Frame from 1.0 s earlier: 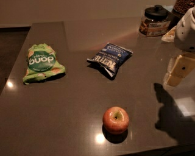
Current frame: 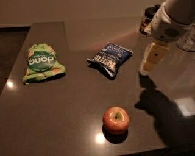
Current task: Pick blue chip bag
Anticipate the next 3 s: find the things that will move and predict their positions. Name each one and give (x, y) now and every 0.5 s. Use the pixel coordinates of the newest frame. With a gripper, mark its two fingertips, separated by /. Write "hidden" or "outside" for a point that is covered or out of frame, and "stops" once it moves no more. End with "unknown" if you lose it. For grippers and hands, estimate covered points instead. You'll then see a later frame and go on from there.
blue chip bag: (110, 59) (110, 59) (110, 59) (110, 59) (110, 59) (109, 57) (108, 55)
robot gripper: (144, 73)/(145, 30) (127, 67)/(126, 29) (119, 69)/(113, 34) (117, 70)/(109, 40) (115, 71)/(105, 47) (113, 63)/(106, 48) (110, 54)/(107, 50)

